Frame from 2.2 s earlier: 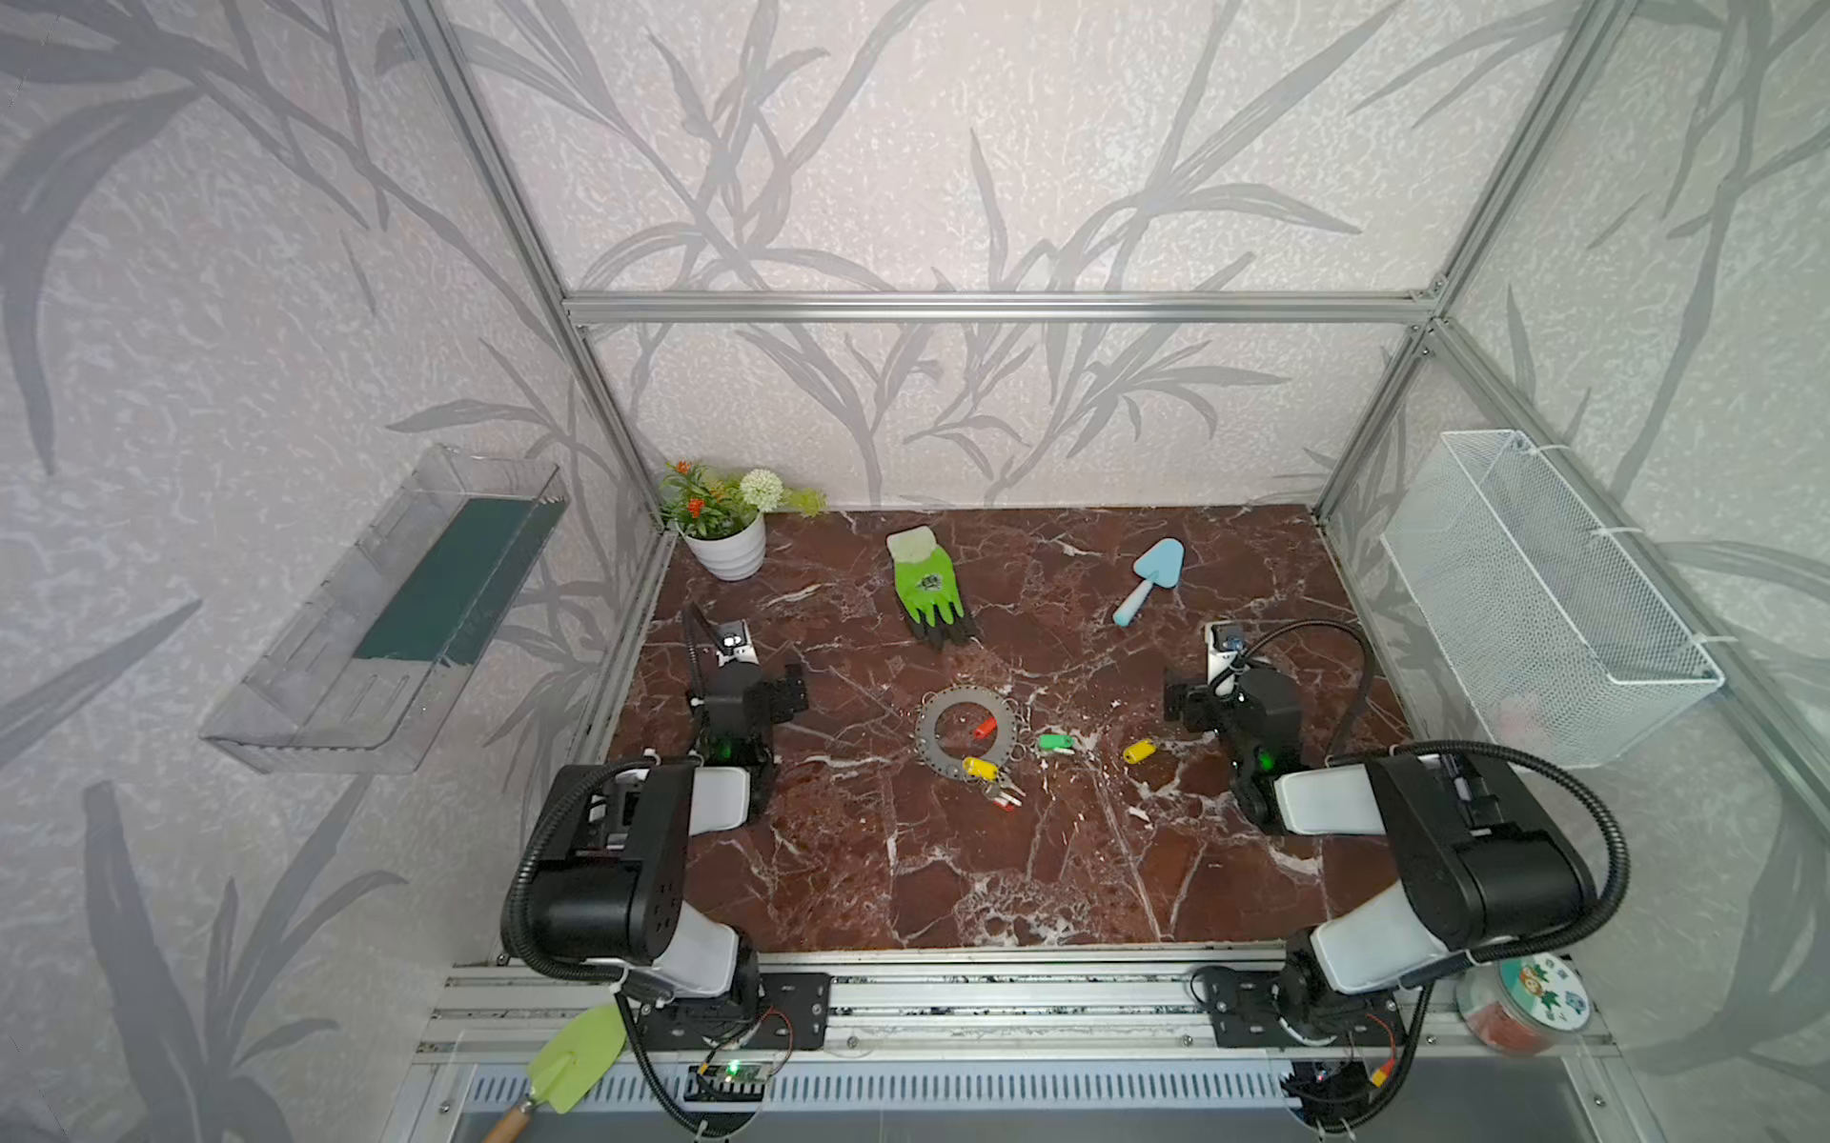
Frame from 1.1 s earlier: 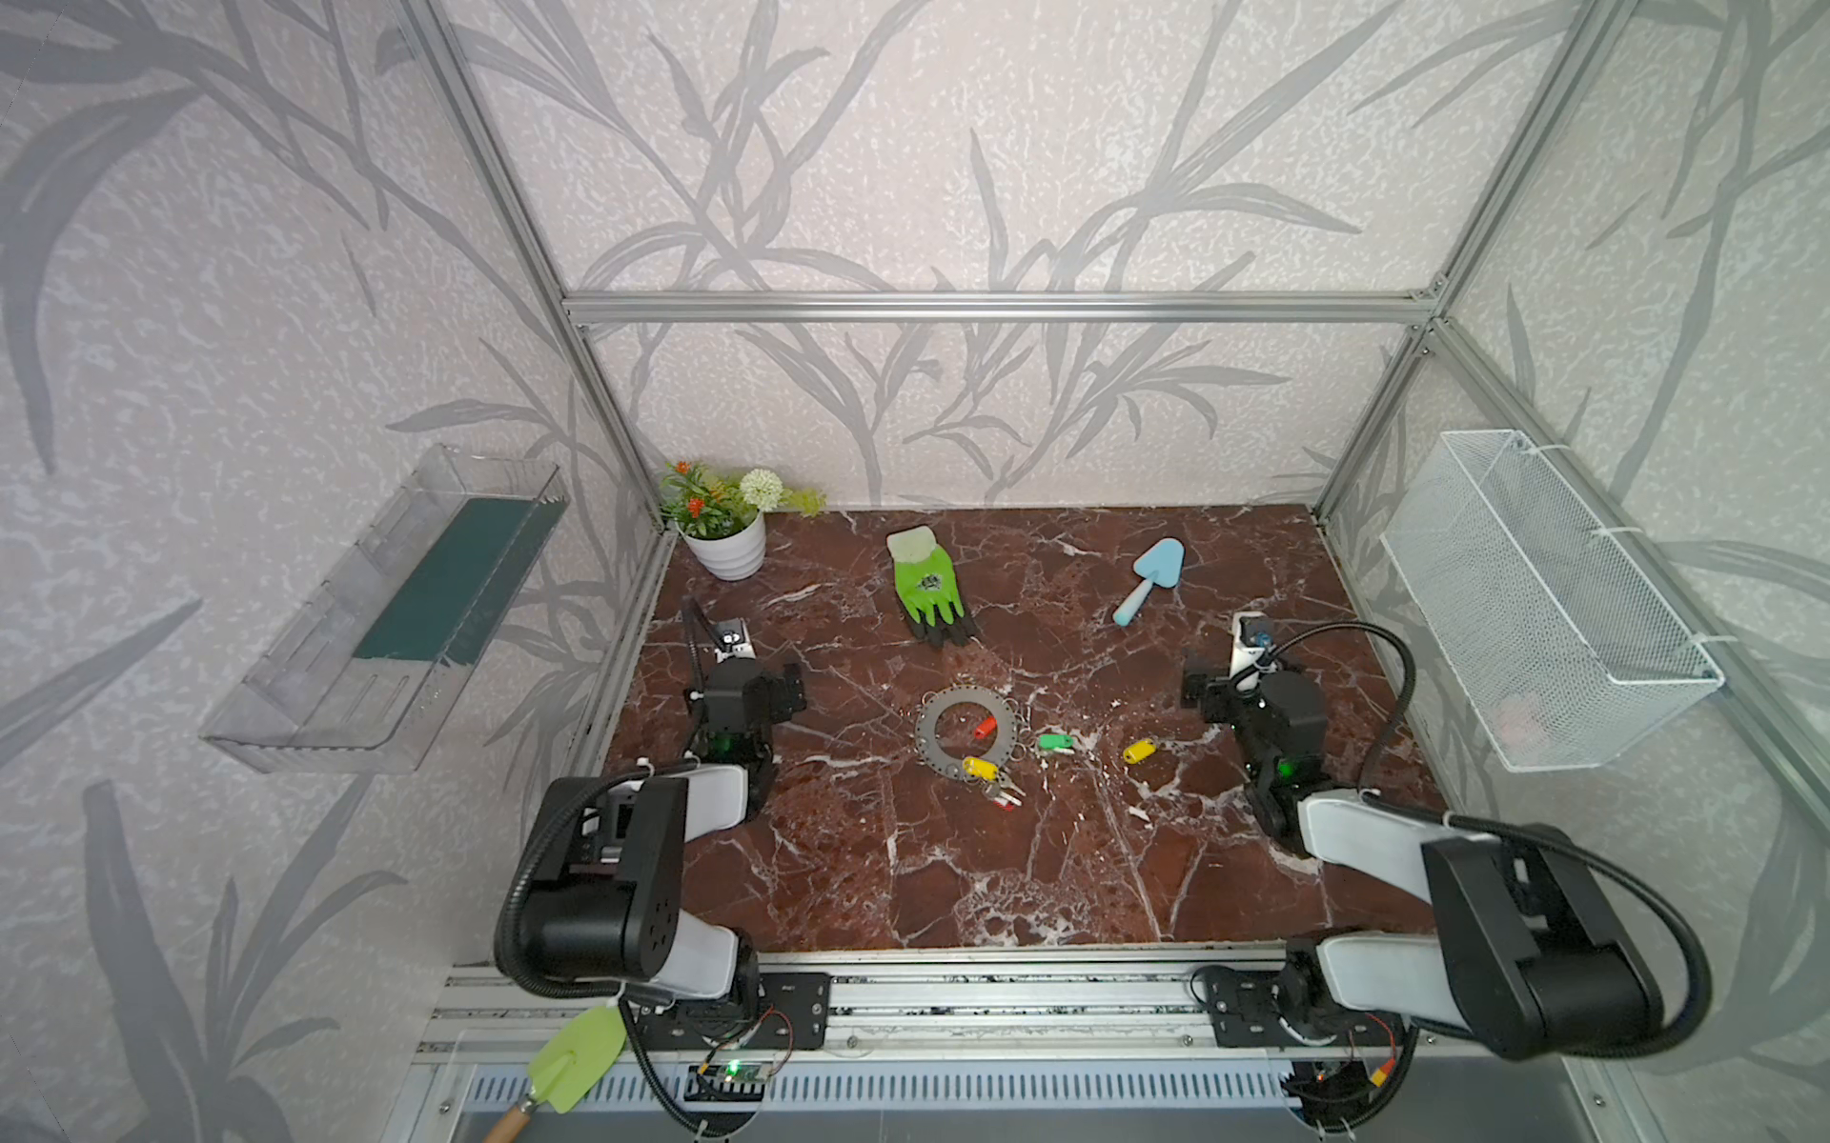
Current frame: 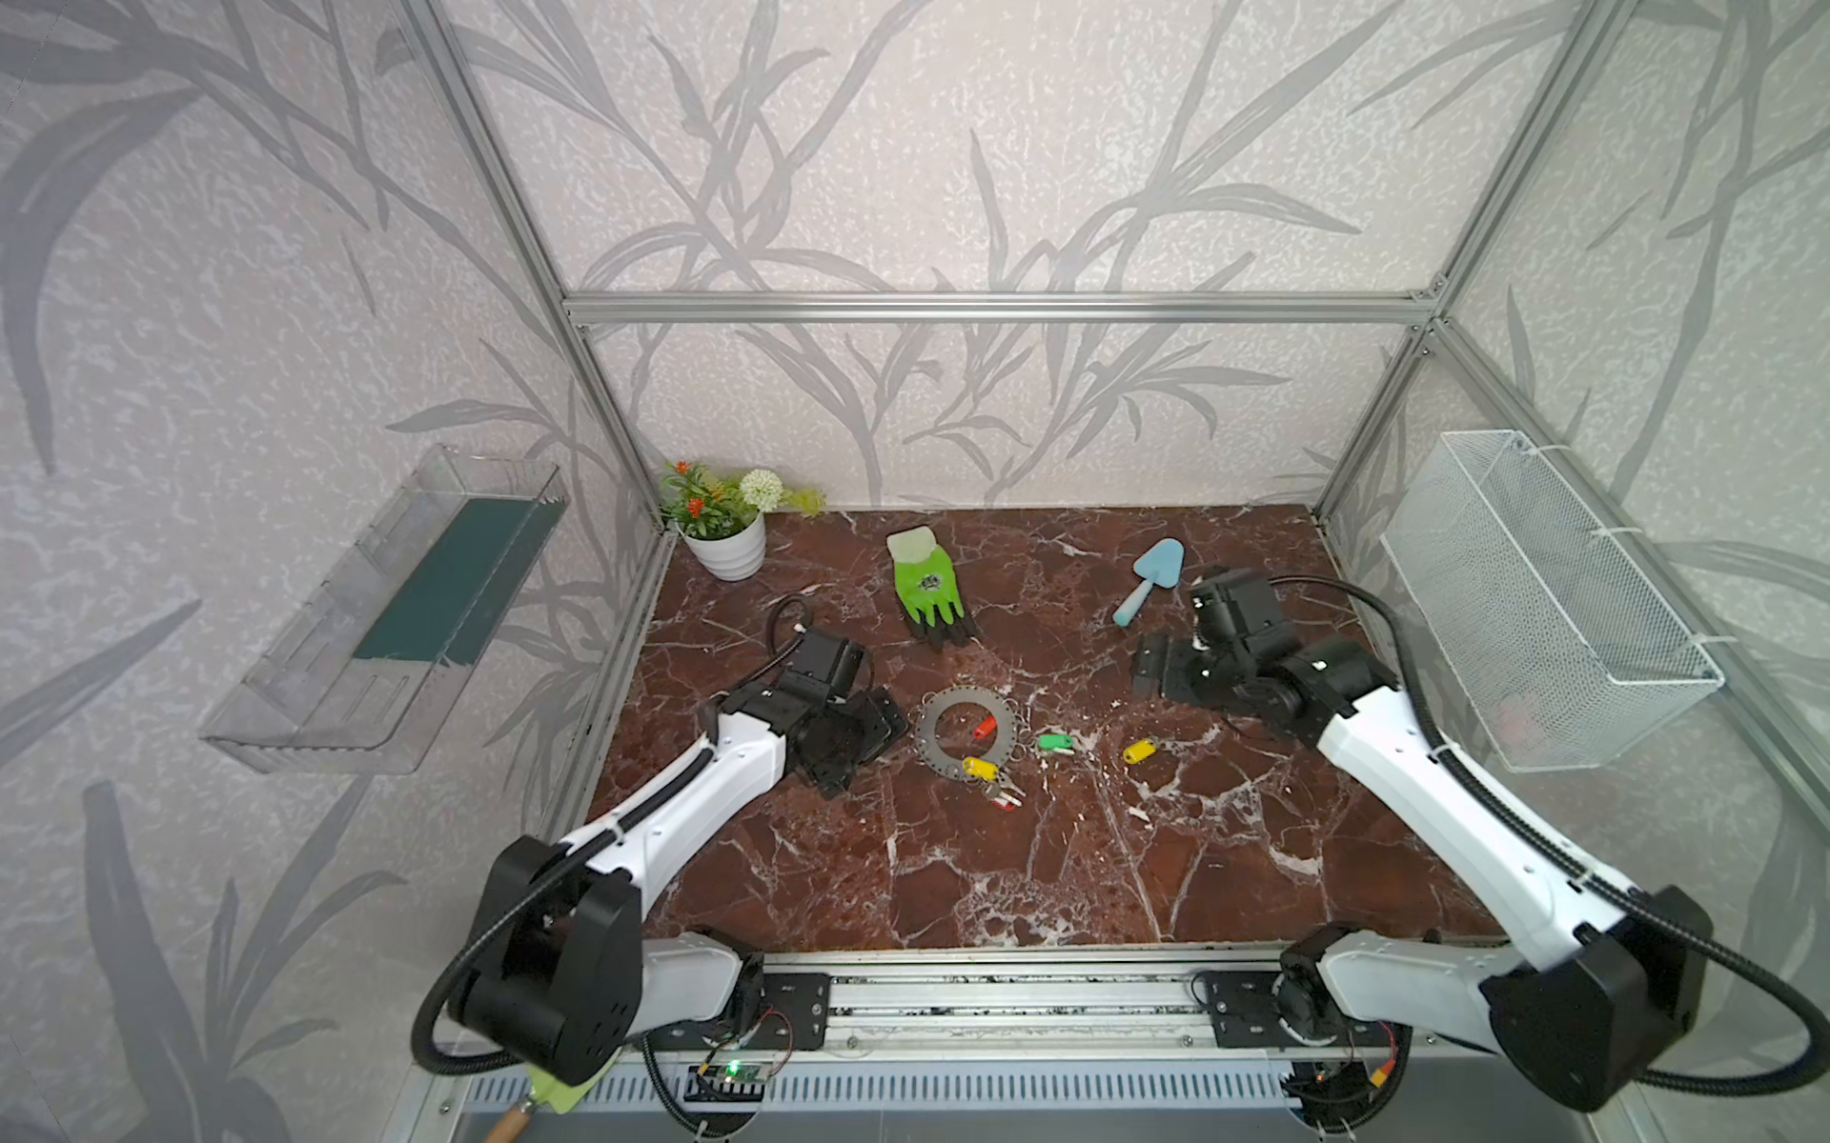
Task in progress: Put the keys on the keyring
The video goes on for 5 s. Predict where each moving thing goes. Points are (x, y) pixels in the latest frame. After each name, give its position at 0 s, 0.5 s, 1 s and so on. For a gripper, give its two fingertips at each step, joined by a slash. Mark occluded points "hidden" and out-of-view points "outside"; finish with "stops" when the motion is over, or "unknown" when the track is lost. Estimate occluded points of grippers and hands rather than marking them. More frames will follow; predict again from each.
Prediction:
large metal keyring with tagged keys: (966, 732) (966, 732) (966, 732) (966, 732) (965, 730) (950, 698) (925, 631) (932, 607) (974, 604) (1038, 593) (1080, 587)
left gripper: (861, 774)/(904, 732) (890, 734)/(918, 703) (902, 736)/(921, 708) (909, 736)/(921, 718) (912, 731)/(919, 723) (912, 679)/(920, 673) (914, 605)/(922, 599) (941, 569)/(946, 561) (986, 544)/(988, 535) (1034, 525)/(1034, 518) (1067, 530)/(1066, 523)
right gripper: (1147, 689)/(1141, 646) (1097, 741)/(1094, 696) (1094, 747)/(1091, 701) (1092, 749)/(1089, 703) (1092, 749)/(1089, 703) (1099, 721)/(1095, 679) (1107, 674)/(1093, 637) (1106, 636)/(1084, 600) (1093, 593)/(1099, 558) (1083, 556)/(1116, 523) (1089, 553)/(1102, 524)

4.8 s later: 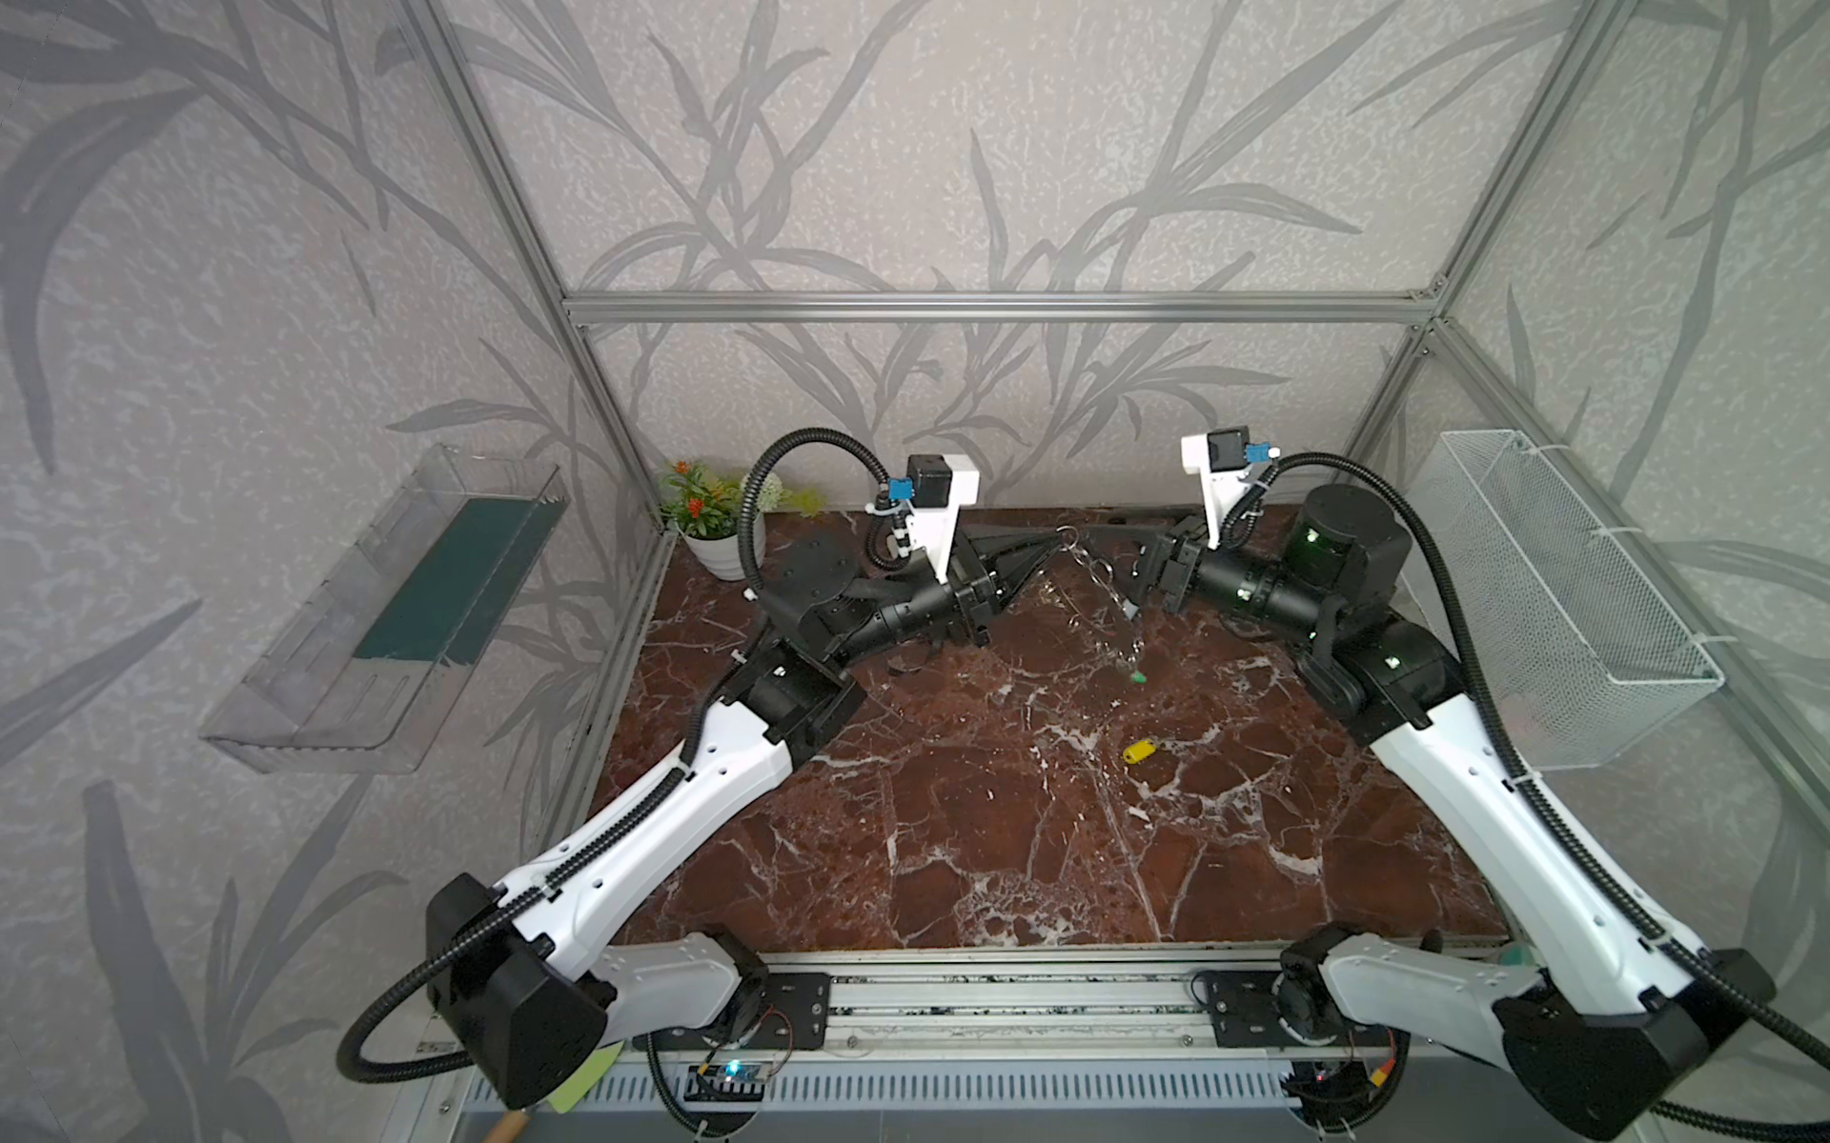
large metal keyring with tagged keys: (1095, 589) (1057, 584) (1060, 603) (1079, 593) (1052, 605) (1065, 629) (1076, 666) (1060, 669) (1072, 666) (1070, 653) (1076, 637)
left gripper: (1064, 537)/(1064, 531) (1071, 520)/(1069, 511) (1080, 527)/(1077, 519) (1078, 537)/(1075, 531) (1069, 554)/(1061, 539) (1042, 607)/(1016, 568) (1041, 621)/(1018, 570) (1065, 611)/(1056, 590) (1071, 604)/(1069, 596) (1075, 594)/(1074, 587) (1081, 580)/(1081, 574)
right gripper: (1089, 554)/(1104, 523) (1089, 552)/(1099, 525) (1092, 542)/(1098, 518) (1082, 545)/(1085, 528) (1076, 554)/(1078, 546) (1071, 578)/(1071, 570) (1075, 608)/(1075, 599) (1073, 614)/(1073, 606) (1079, 608)/(1080, 595) (1086, 594)/(1092, 571) (1095, 582)/(1101, 549)

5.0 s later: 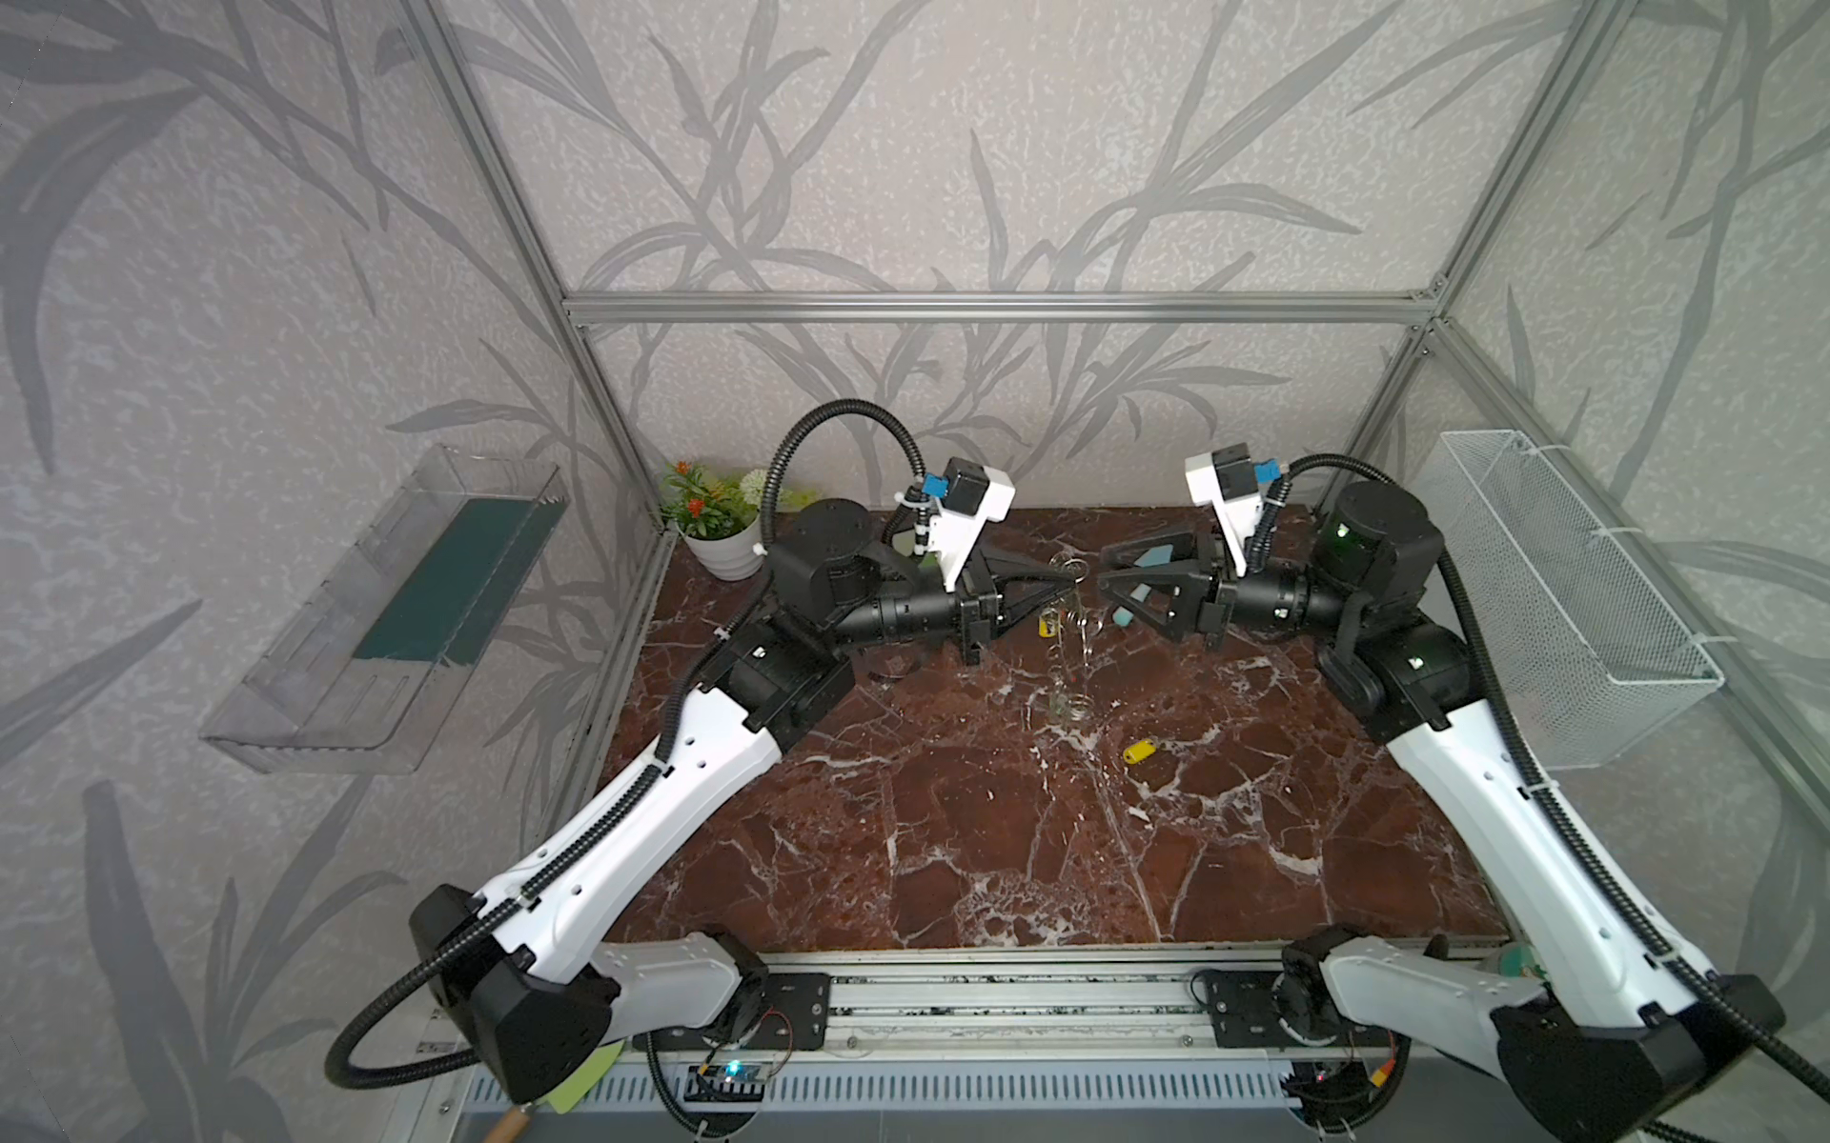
left gripper: (1081, 580)/(1081, 574) (1086, 573)/(1084, 567) (1090, 570)/(1084, 560) (1088, 579)/(1076, 556) (1061, 609)/(1061, 587) (1064, 614)/(1064, 598) (1064, 609)/(1064, 600) (1067, 608)/(1067, 600) (1069, 603)/(1069, 597) (1065, 583)/(1065, 575) (1062, 571)/(1059, 562)
right gripper: (1095, 583)/(1101, 549) (1093, 573)/(1096, 547) (1092, 565)/(1092, 547) (1088, 566)/(1088, 555) (1074, 588)/(1074, 579) (1069, 606)/(1069, 594) (1067, 609)/(1067, 594) (1073, 604)/(1072, 586) (1081, 589)/(1078, 564) (1083, 573)/(1080, 550) (1077, 567)/(1072, 546)

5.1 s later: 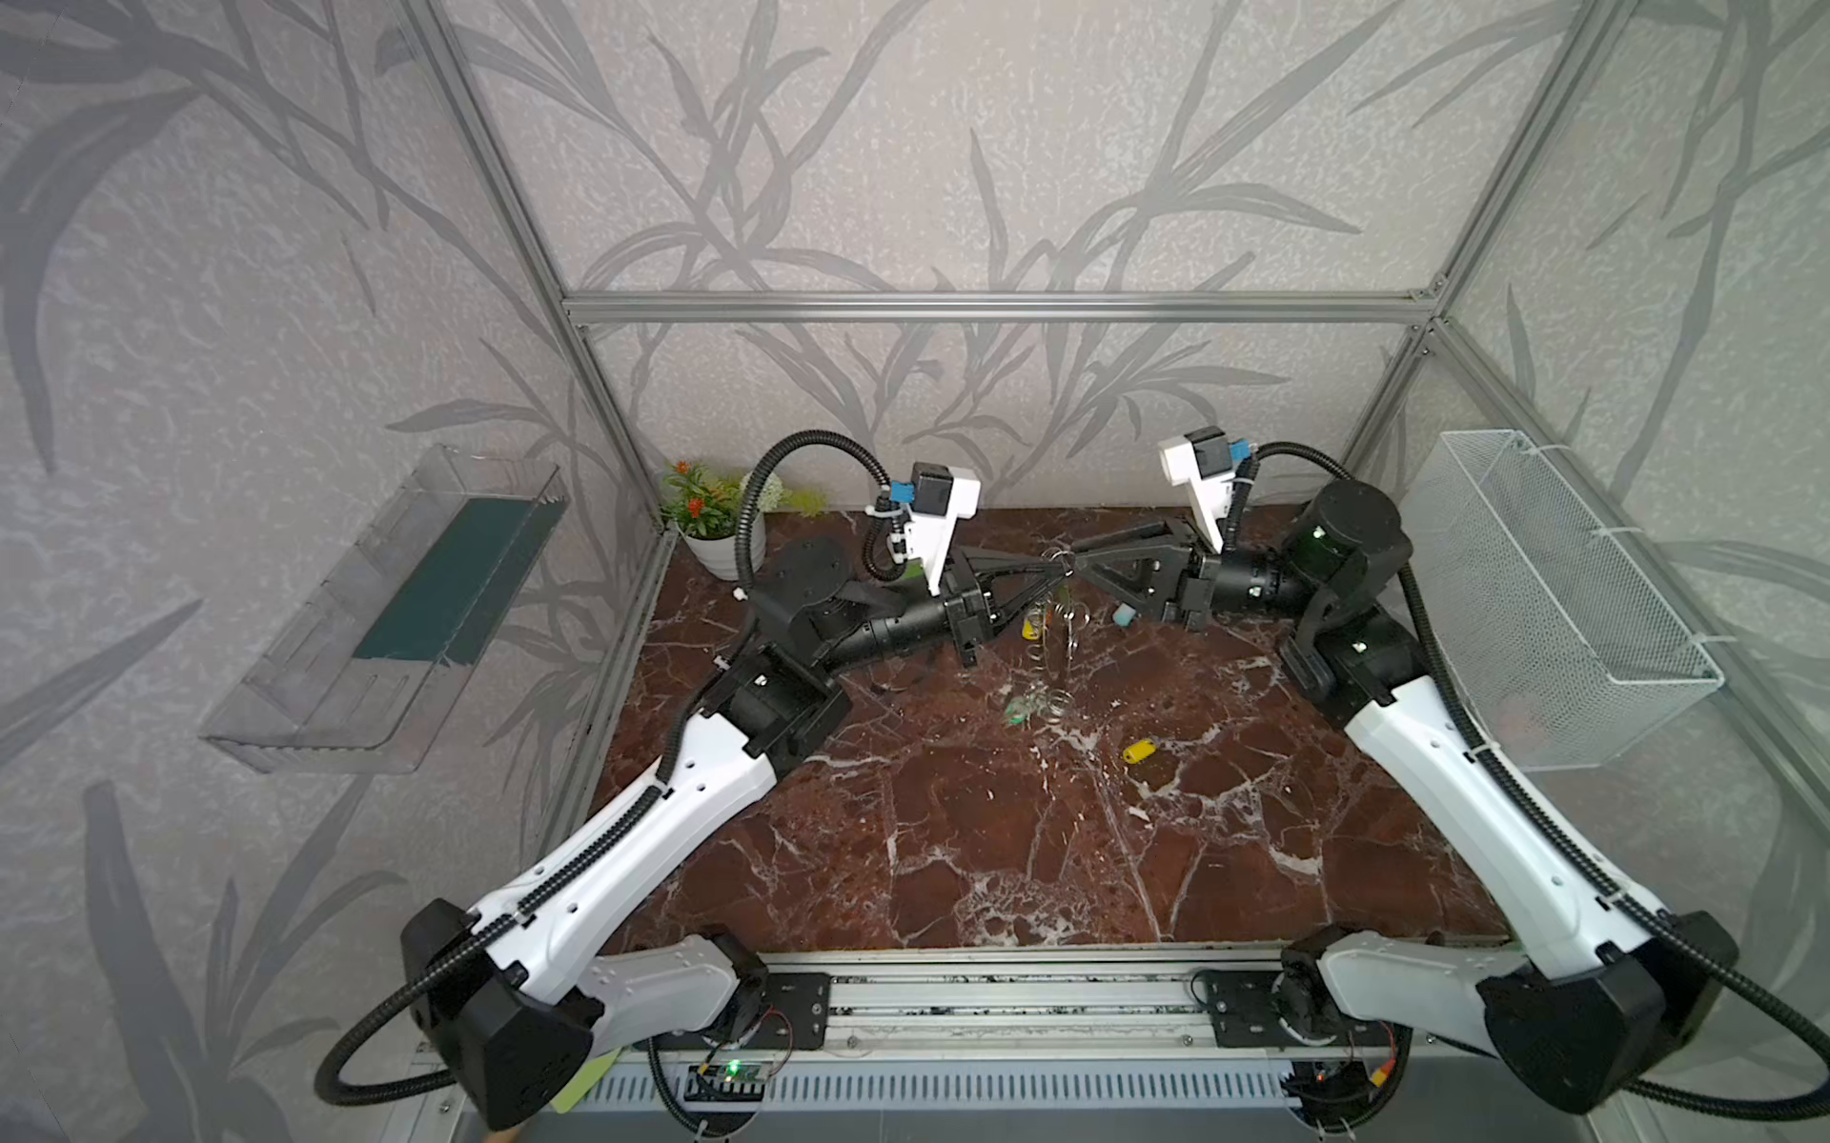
large metal keyring with tagged keys: (1058, 623) (1055, 620) (1075, 634) (1055, 637) (1073, 638) (1065, 640) (1045, 636) (1042, 632) (1024, 663) (1009, 715) (1006, 744)
left gripper: (1061, 569)/(1058, 560) (1058, 566)/(1058, 557) (1064, 586)/(1052, 566) (1061, 594)/(1052, 580) (1065, 595)/(1056, 582) (1062, 587)/(1058, 578) (1053, 580)/(1050, 572) (1035, 573)/(1033, 566) (1018, 614)/(1016, 605) (1008, 688)/(1009, 679) (1006, 720)/(1009, 712)
right gripper: (1075, 566)/(1069, 546) (1067, 569)/(1067, 554) (1064, 577)/(1061, 563) (1061, 583)/(1058, 571) (1065, 586)/(1062, 571) (1062, 586)/(1059, 571) (1064, 585)/(1061, 570) (1076, 587)/(1073, 568) (1097, 613)/(1091, 590) (1104, 661)/(1098, 639) (1121, 687)/(1123, 672)

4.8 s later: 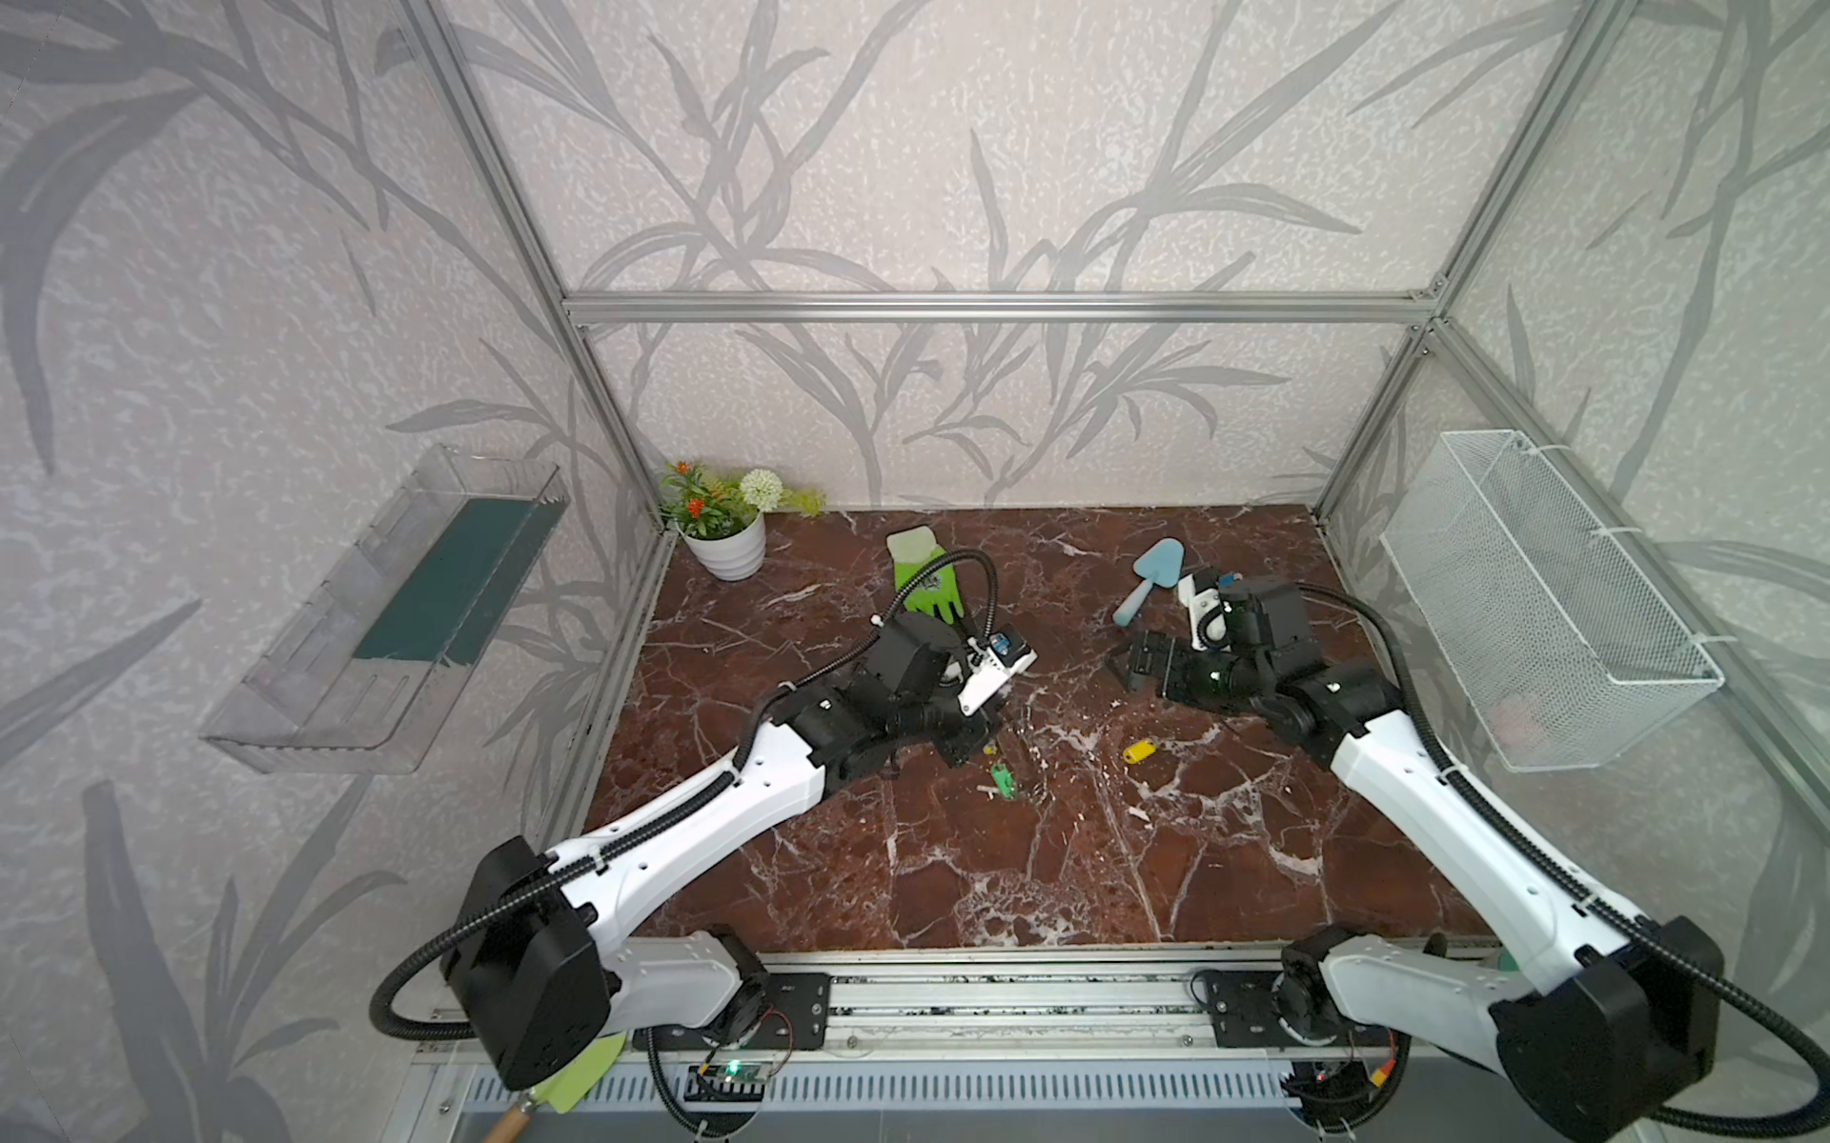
right gripper: (1112, 677)/(1104, 654) (1135, 701)/(1152, 697) (1137, 716)/(1174, 720) (1132, 732)/(1170, 730) (1137, 734)/(1170, 732) (1131, 723)/(1165, 723) (1140, 723)/(1174, 723) (1147, 728)/(1177, 727) (1151, 733)/(1171, 731) (1153, 725)/(1164, 725) (1135, 706)/(1143, 705)

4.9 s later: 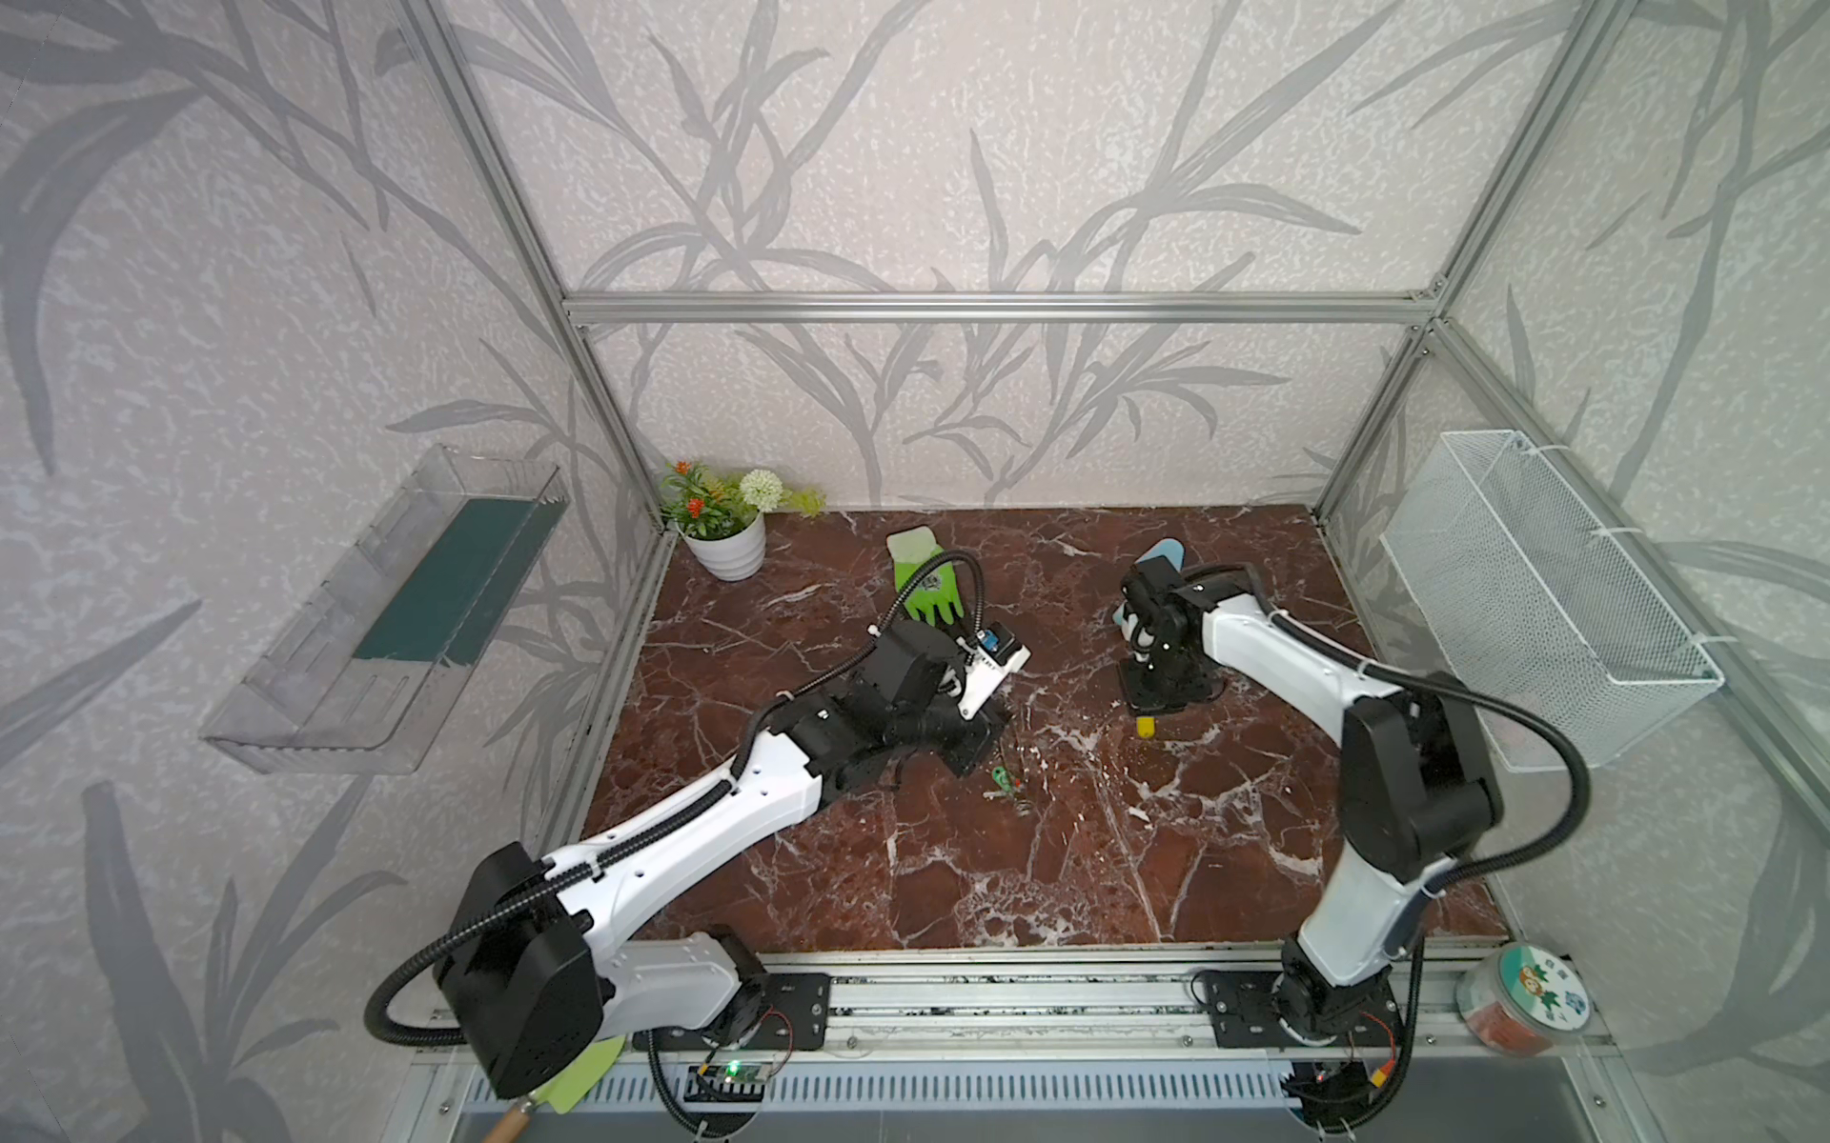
large metal keyring with tagged keys: (1001, 740) (1004, 732) (1008, 723) (1011, 722) (1013, 725) (1015, 728) (1017, 727) (1016, 719) (1020, 711) (1026, 691) (1024, 677)
left gripper: (1009, 717)/(1012, 709) (1007, 705)/(1010, 697) (1005, 693)/(1007, 685) (1005, 689)/(1008, 681) (1008, 690)/(1011, 682) (1012, 691)/(1014, 683) (1012, 688)/(1015, 679) (1012, 677)/(1015, 669) (1016, 663)/(1017, 654) (1024, 639)/(1024, 631) (1026, 626)/(1024, 617)
right gripper: (1144, 709)/(1152, 709) (1102, 694)/(1107, 692) (1060, 680)/(1062, 675) (1039, 676)/(1039, 669) (1031, 678)/(1031, 670) (1022, 680)/(1022, 671) (1023, 680)/(1023, 672) (1024, 675)/(1024, 666) (1025, 665)/(1025, 658) (1035, 645)/(1035, 636) (1041, 629)/(1041, 621)

